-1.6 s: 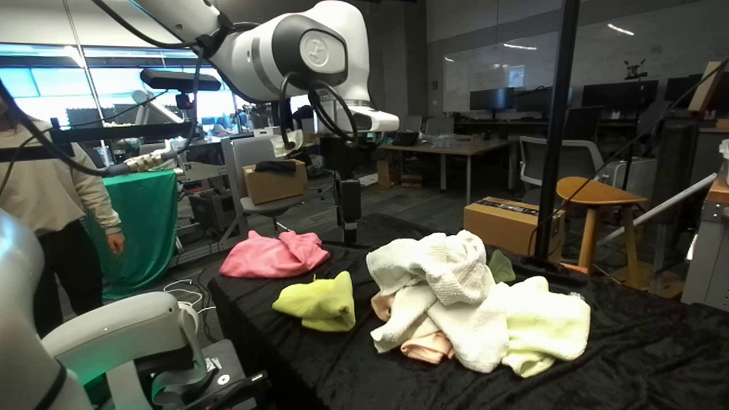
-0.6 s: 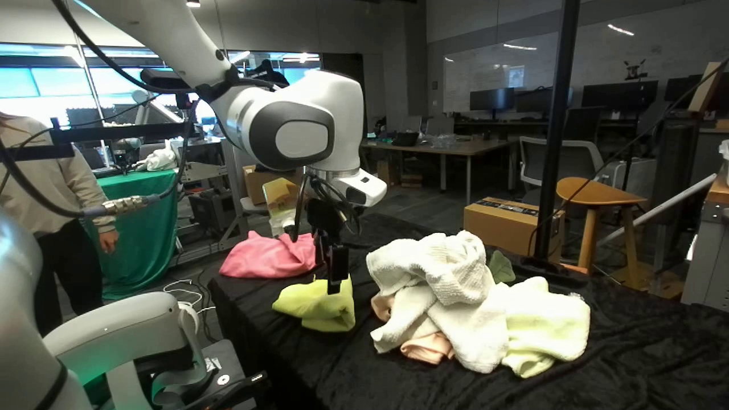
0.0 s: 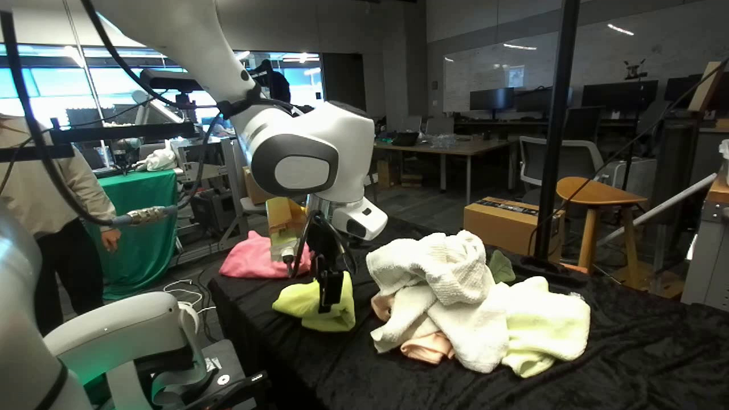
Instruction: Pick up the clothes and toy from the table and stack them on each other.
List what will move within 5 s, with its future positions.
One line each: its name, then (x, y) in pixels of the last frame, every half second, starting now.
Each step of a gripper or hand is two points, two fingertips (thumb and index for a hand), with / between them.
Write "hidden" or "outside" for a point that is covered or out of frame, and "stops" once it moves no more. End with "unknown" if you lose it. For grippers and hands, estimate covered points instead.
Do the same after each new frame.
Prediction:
lime green cloth: (318, 302) (321, 304) (324, 305) (331, 304) (332, 305) (333, 304) (334, 300) (343, 291) (352, 281) (363, 277) (374, 277)
gripper: (324, 310)/(314, 278) (326, 317)/(317, 283) (341, 309)/(328, 277) (353, 314)/(339, 283) (354, 326)/(341, 295) (357, 321)/(345, 291) (356, 309)/(352, 298) (361, 296)/(359, 293) (373, 273)/(370, 270) (385, 253)/(382, 250) (394, 259)/(392, 256)

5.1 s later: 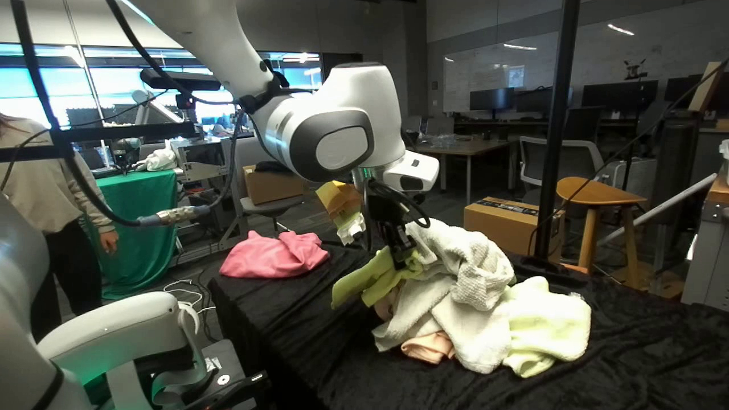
lime green cloth: (377, 277) (390, 289) (391, 293) stops
peach cloth: (418, 333) (430, 338) stops
hand on the left: outside outside outside outside outside (59, 163)/(78, 170) (81, 168)/(97, 174) (91, 171)/(106, 178) (93, 171)/(108, 178) outside outside
hand on the right: (106, 251)/(112, 255) (107, 250)/(113, 254) (105, 252)/(110, 256) (102, 254)/(108, 259) (103, 254)/(109, 259) (111, 250)/(116, 254) (116, 248)/(121, 253) (115, 249)/(120, 254) (113, 247)/(118, 252) (114, 242)/(118, 247) (115, 237)/(119, 242)
gripper: (400, 267)/(397, 263) (422, 294)/(420, 290) (418, 293)/(414, 285) (407, 281)/(393, 261) (373, 255)/(355, 236) (333, 232)/(311, 223) (322, 227)/(298, 219) (313, 234)/(290, 225) (304, 235)/(282, 227) (293, 241)/(273, 234) (285, 239)/(267, 232)

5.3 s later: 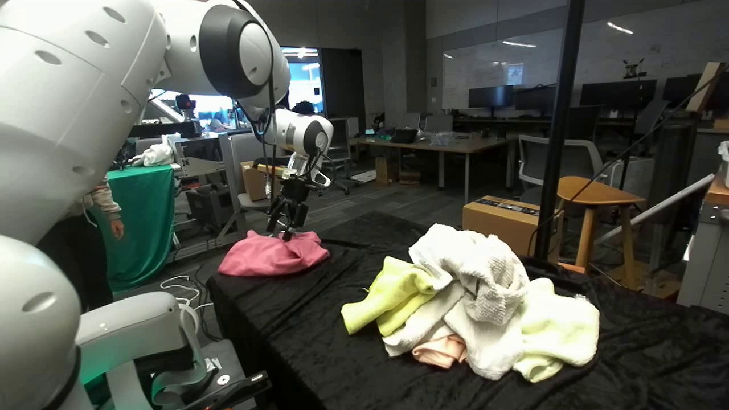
lime green cloth: (388, 295) (388, 295) (388, 295) (388, 295) (388, 295) (388, 295) (388, 295) (388, 295) (388, 300) (387, 306) (384, 311)
pink cloth: (273, 255) (276, 255) (276, 255) (276, 256) (276, 256) (287, 250) (318, 233) (349, 216) (386, 223) (410, 240) (404, 254)
hand on the right: (115, 235)/(120, 239) (115, 235)/(120, 239) (115, 236)/(120, 240) (115, 236)/(120, 240) (115, 236)/(120, 241) (116, 237)/(121, 242) (116, 239)/(121, 243) (115, 240)/(121, 244) (114, 244)/(120, 249) stops
gripper: (286, 240)/(271, 232) (303, 247)/(287, 241) (307, 251)/(291, 244) (304, 254)/(292, 249) (298, 254)/(295, 253) (302, 247)/(300, 246) (320, 218)/(318, 217) (352, 199)/(350, 198) (402, 203)/(401, 202) (429, 240)/(427, 238) (420, 258)/(419, 256)

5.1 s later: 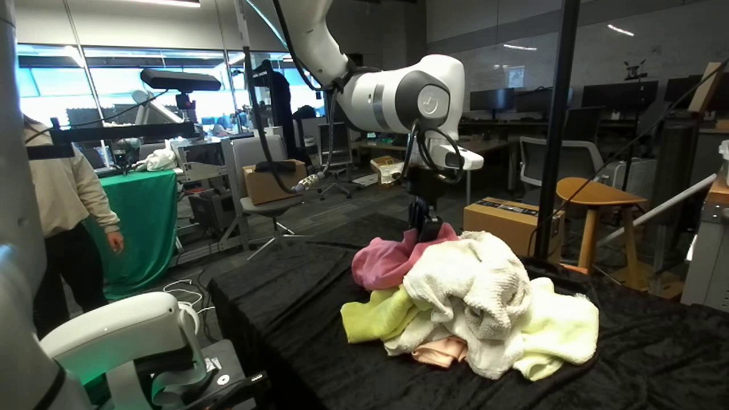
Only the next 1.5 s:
gripper: (421, 260)/(418, 255) (422, 250)/(412, 236) (393, 200)/(376, 189) (335, 161)/(310, 153)

